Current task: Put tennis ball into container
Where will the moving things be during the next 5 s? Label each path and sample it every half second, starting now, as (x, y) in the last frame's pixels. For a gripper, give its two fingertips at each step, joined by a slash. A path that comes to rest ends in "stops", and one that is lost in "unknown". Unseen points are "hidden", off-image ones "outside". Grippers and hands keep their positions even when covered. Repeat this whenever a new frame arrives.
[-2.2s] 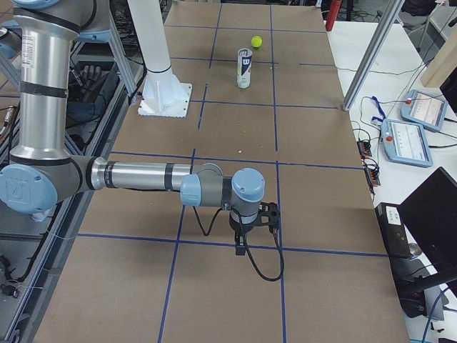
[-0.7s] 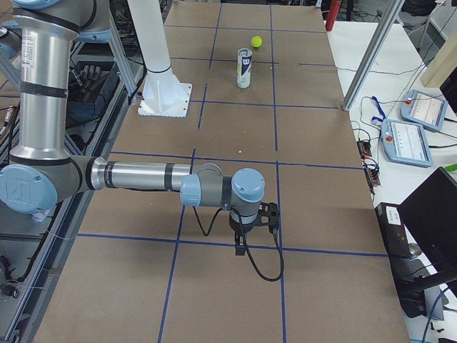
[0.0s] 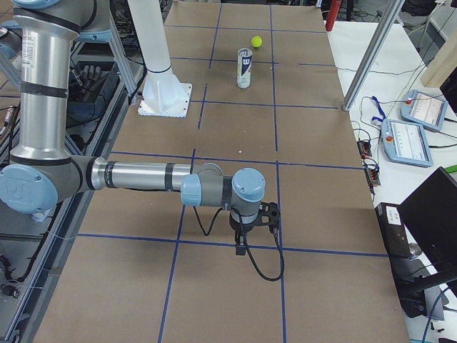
right gripper: outside outside outside (259, 33)/(259, 29) (258, 38)/(258, 33) (257, 42)/(257, 37) (256, 44)/(256, 39) (255, 44)/(256, 40) (255, 45)/(256, 41) (255, 44)/(256, 40) (255, 41)/(256, 36)

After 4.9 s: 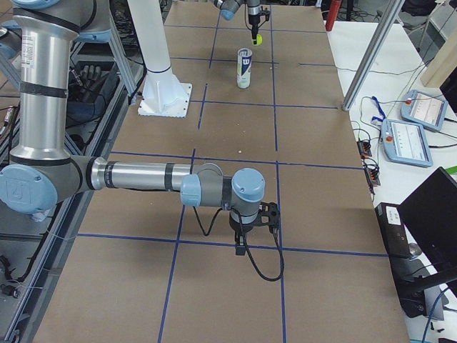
yellow tennis ball: (256, 39) (257, 28) (258, 20) (255, 29) (252, 38) (249, 46) (247, 50) (246, 54) stops
right gripper: (255, 43)/(256, 39) (256, 32)/(256, 28) (257, 23)/(257, 19) (254, 33)/(254, 29) (252, 42)/(252, 38) (250, 48)/(250, 44) (249, 49)/(249, 45) (249, 48)/(249, 43) (257, 35)/(257, 31) (265, 23)/(265, 19) (271, 14)/(271, 10)

